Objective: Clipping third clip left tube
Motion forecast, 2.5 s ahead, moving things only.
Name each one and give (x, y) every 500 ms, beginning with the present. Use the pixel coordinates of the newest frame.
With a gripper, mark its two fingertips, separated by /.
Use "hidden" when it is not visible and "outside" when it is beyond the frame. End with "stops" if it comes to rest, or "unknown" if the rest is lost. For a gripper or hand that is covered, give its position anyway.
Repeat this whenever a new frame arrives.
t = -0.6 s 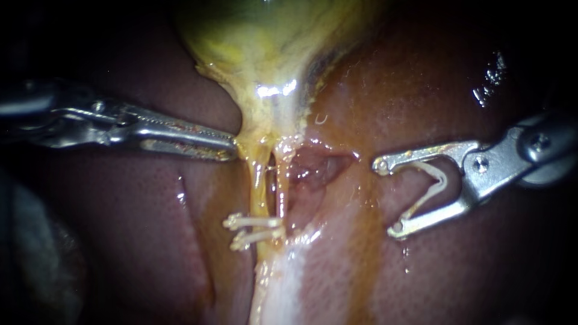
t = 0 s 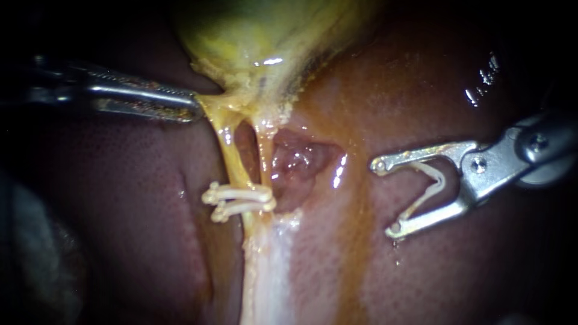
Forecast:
white surgical clip: (419, 190) (323, 190) (289, 173) (266, 163) (232, 157) (221, 150)
right gripper: (373, 164)/(388, 232) (281, 164)/(280, 228) (257, 153)/(245, 201) (240, 146)/(227, 185) (203, 141)/(188, 177) (189, 136)/(174, 169)

